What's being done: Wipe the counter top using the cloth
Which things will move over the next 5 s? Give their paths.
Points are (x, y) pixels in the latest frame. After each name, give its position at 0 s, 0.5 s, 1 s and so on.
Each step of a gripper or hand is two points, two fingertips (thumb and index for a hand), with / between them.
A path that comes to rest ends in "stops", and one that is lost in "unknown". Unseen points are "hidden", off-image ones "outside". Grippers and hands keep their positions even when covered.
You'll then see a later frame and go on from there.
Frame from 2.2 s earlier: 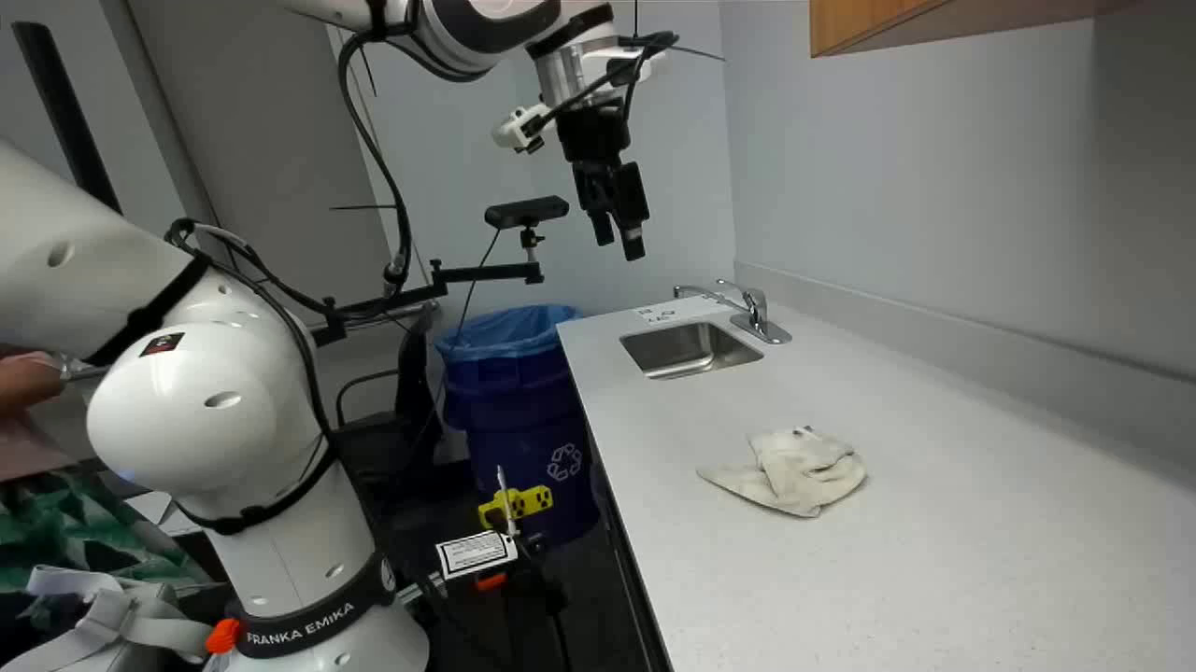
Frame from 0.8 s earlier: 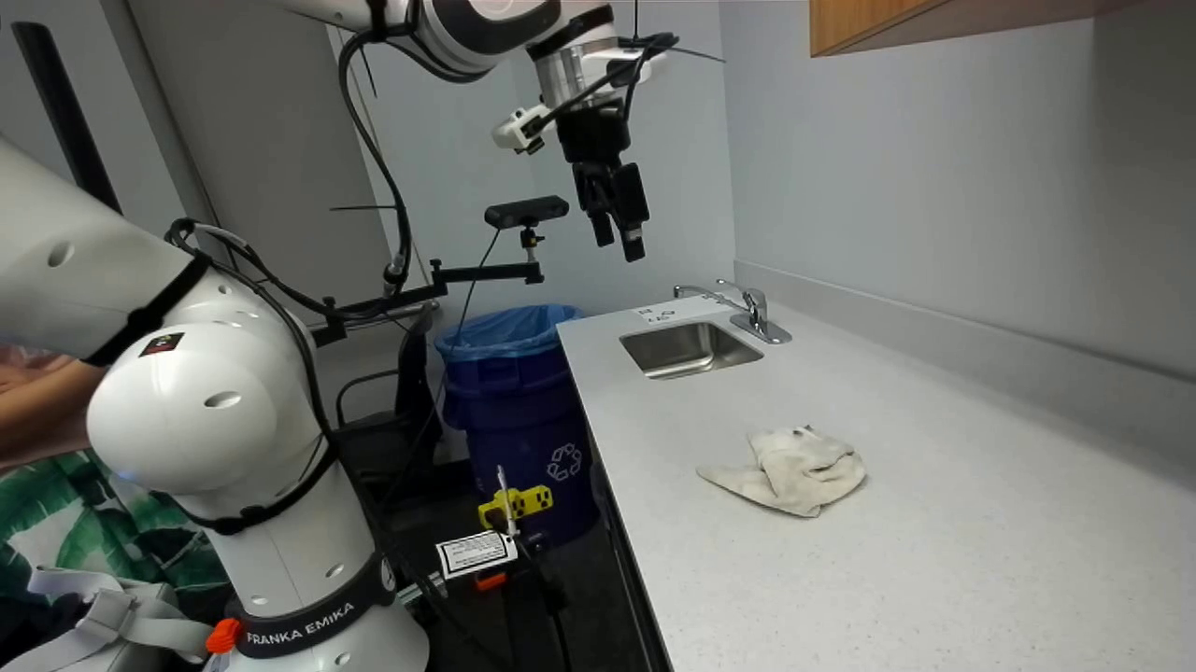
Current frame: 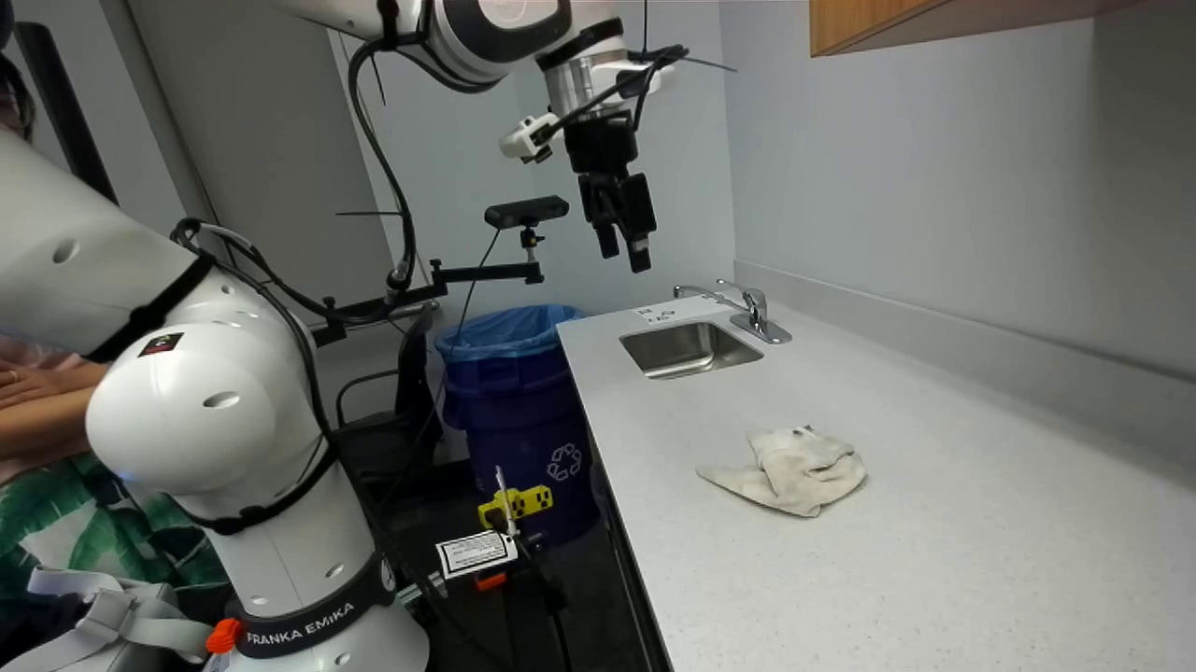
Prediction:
off-white cloth: (792, 470) (792, 470) (792, 470) (792, 470) (792, 470) (792, 470) (792, 470) (781, 461) (763, 444) (726, 426) (663, 415)
human hand on the right: (15, 366)/(0, 381) (26, 366)/(0, 388) outside (25, 371)/(5, 385) (57, 366)/(31, 379) outside outside outside outside outside outside
gripper: (643, 269)/(615, 257) (688, 305)/(654, 291) (744, 374)/(709, 349) (747, 390)/(712, 363) (753, 405)/(718, 377) (791, 438)/(757, 405) (813, 473)/(781, 435) (818, 487)/(794, 456) (804, 466)/(798, 459) (738, 416)/(735, 413) (674, 406)/(671, 404)

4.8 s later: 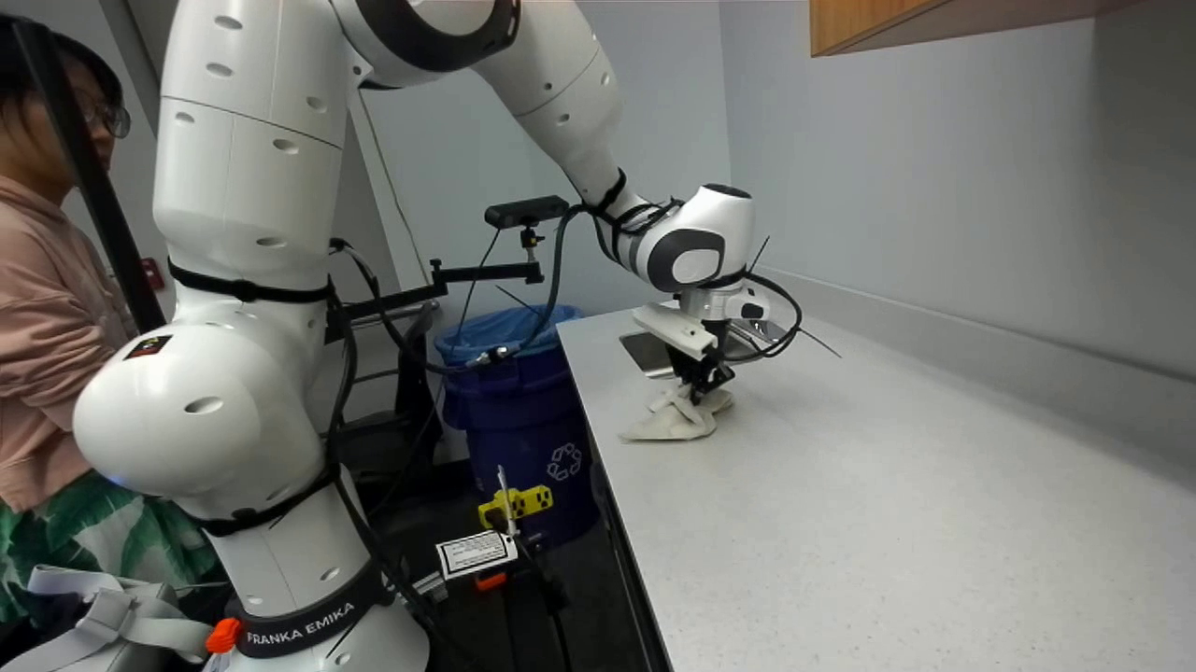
off-white cloth: (682, 413) (635, 420) (676, 418) (723, 415) (749, 405) (729, 408) (676, 421) (630, 432) (692, 424) (737, 409) (738, 406)
human hand on the left: outside outside outside (384, 355)/(391, 371) (342, 379)/(351, 392) outside outside outside (404, 366)/(415, 373) (357, 383)/(369, 391) outside
gripper: (695, 405)/(692, 402) (651, 417)/(648, 415) (657, 423)/(653, 421) (743, 418)/(739, 417) (769, 408)/(765, 407) (741, 413)/(737, 412) (669, 426)/(666, 424) (641, 434)/(638, 432) (698, 430)/(695, 428) (764, 412)/(760, 411) (759, 413)/(755, 411)

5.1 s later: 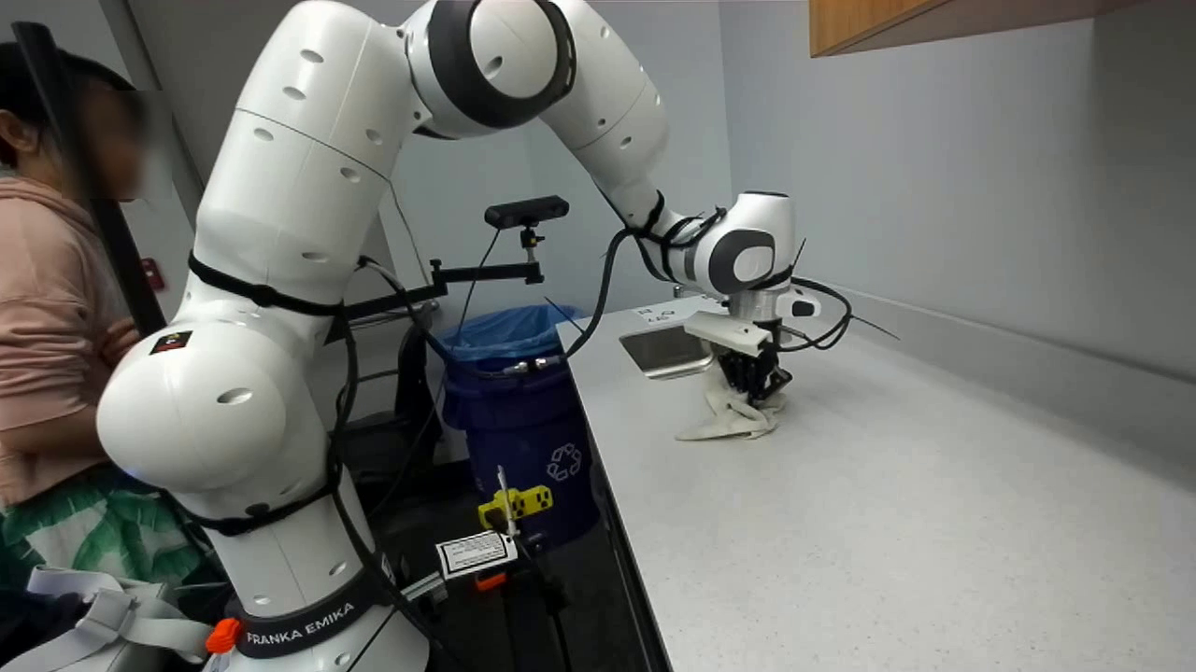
off-white cloth: (736, 407) (657, 432) (615, 446) (657, 455) (700, 457) (726, 429) (717, 372) (706, 336) (704, 327) (715, 302) (740, 228)
human hand on the left: outside outside outside outside outside outside (62, 315)/(115, 341) (57, 308)/(109, 332) (90, 310)/(123, 332) outside outside
human hand on the right: (123, 327)/(107, 345) (82, 323)/(58, 349) (78, 327)/(54, 351) (81, 323)/(57, 353) (81, 320)/(58, 354) (77, 317)/(54, 351) outside outside outside (29, 320)/(5, 342) (26, 324)/(8, 345)
gripper: (753, 415)/(749, 413) (672, 435)/(669, 433) (632, 450)/(629, 447) (667, 455)/(663, 452) (723, 455)/(719, 453) (753, 421)/(749, 419) (733, 362)/(729, 360) (724, 314)/(719, 313) (721, 319)/(717, 317) (734, 302)/(730, 300) (749, 224)/(744, 224)

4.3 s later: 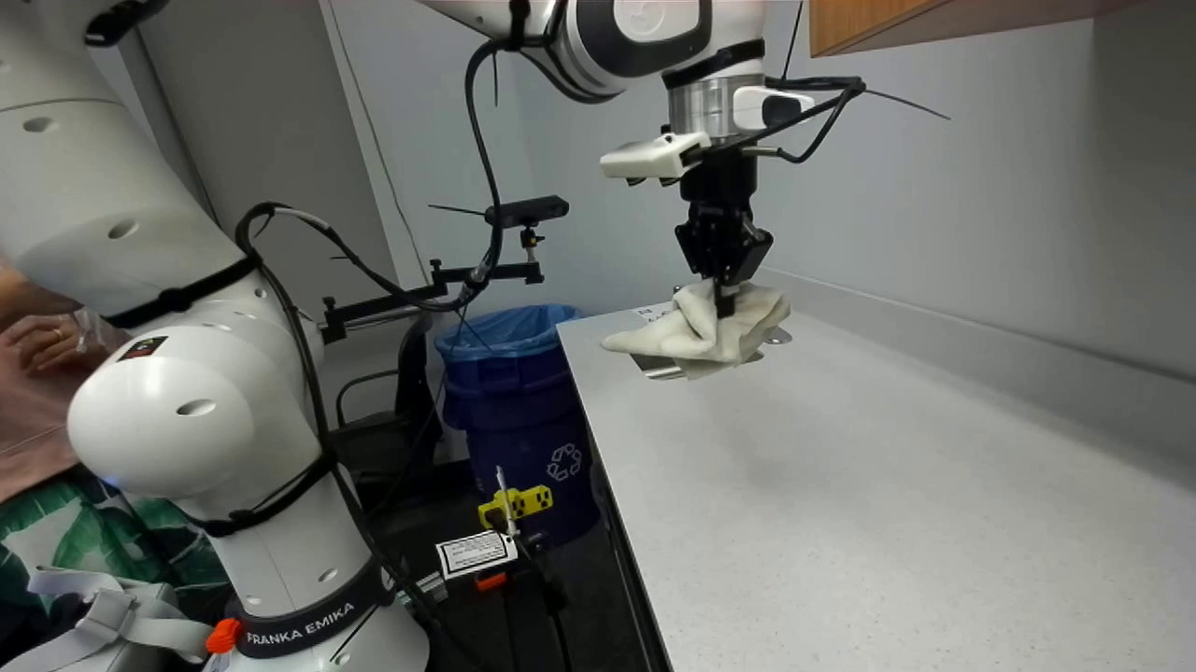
off-white cloth: (706, 327) (731, 253) (756, 179) (783, 116) (808, 89) (814, 90) (812, 92) (815, 83) (835, 39) (831, 21) (819, 13)
gripper: (727, 315)/(722, 313) (746, 252)/(741, 252) (763, 163)/(757, 165) (796, 88)/(791, 91) (825, 51)/(820, 56) (837, 48)/(831, 53) (814, 91)/(809, 94) (831, 48)/(825, 53) outside outside outside

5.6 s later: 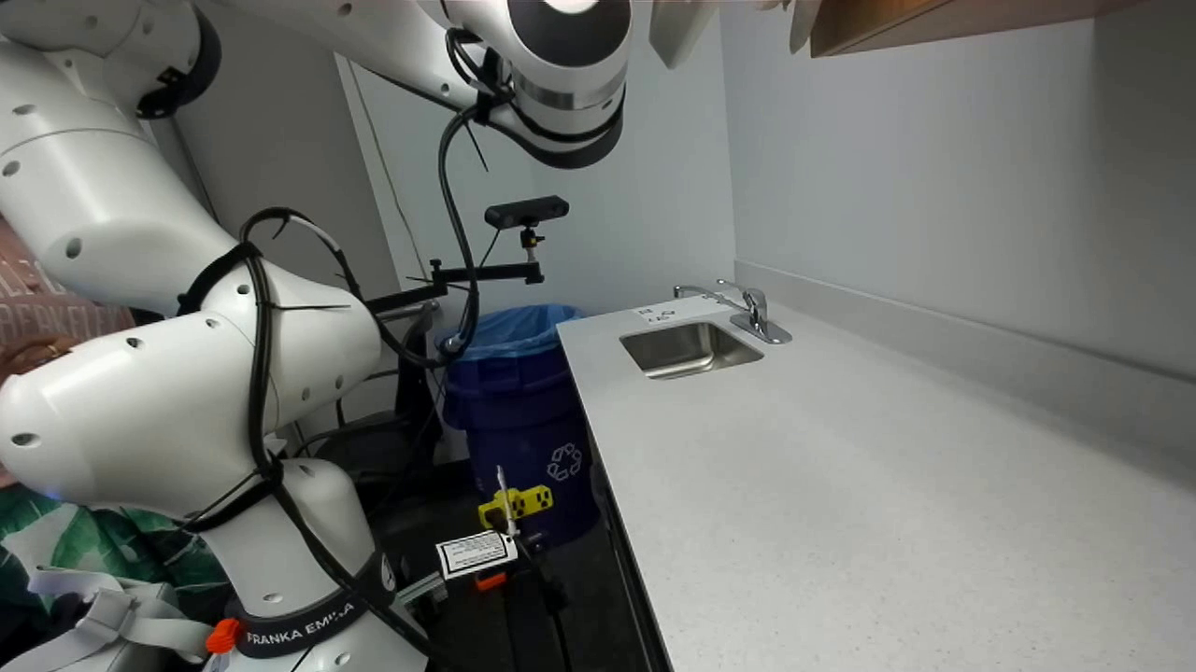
off-white cloth: (805, 4) (810, 7) (808, 71) (818, 73) (832, 30) (811, 4) (809, 4) (819, 29) (832, 106) (846, 209) (860, 312)
human hand on the right: (32, 345)/(6, 366) (29, 344)/(3, 364) (36, 343)/(10, 366) (36, 343)/(10, 366) (34, 345)/(6, 368) (33, 346)/(6, 368) (32, 349)/(6, 370) (36, 343)/(11, 368) (42, 343)/(18, 368) (50, 344)/(26, 369) (58, 345)/(34, 370)
gripper: outside outside (832, 30)/(827, 34) (838, 33)/(833, 37) outside outside outside outside (819, 72)/(815, 74) (787, 163)/(783, 163) (888, 288)/(882, 286)

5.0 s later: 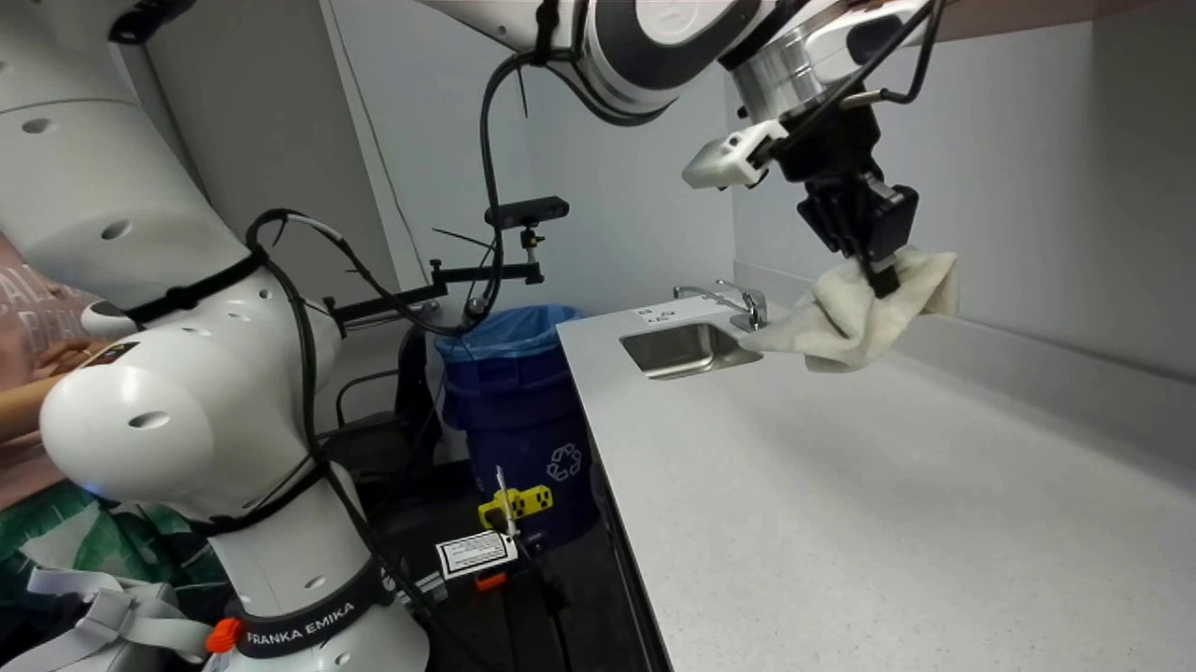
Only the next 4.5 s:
off-white cloth: (860, 312) (926, 359) (984, 400) (990, 403) (1009, 448) (1044, 602) hidden hidden hidden hidden
gripper: (888, 288)/(882, 286) (939, 343)/(933, 341) (1017, 381)/(1010, 377) (1020, 385)/(1013, 381) (1038, 428)/(1031, 422) (1090, 594)/(1085, 584) outside outside outside outside

